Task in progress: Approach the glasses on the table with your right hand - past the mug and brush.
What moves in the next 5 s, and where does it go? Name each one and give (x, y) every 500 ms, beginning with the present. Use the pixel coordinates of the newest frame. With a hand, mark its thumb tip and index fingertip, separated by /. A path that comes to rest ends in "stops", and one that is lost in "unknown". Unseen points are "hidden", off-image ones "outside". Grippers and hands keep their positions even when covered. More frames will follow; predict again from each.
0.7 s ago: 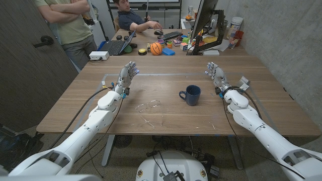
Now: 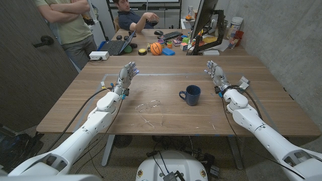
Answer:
right robot hand: (205, 71)/(208, 61) (203, 65)/(206, 55) (200, 59)/(202, 49) (194, 53)/(195, 44) (188, 46)/(188, 38) (178, 49)/(178, 39) (166, 56)/(166, 43) (155, 66)/(155, 49) (149, 76)/(148, 60) (147, 86)/(144, 70) (145, 95)/(140, 80)

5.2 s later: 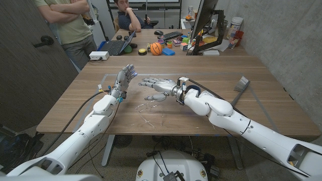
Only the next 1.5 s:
right robot hand: (144, 99)/(139, 84) (143, 105)/(136, 90) (144, 109)/(135, 96) (146, 112)/(137, 99)

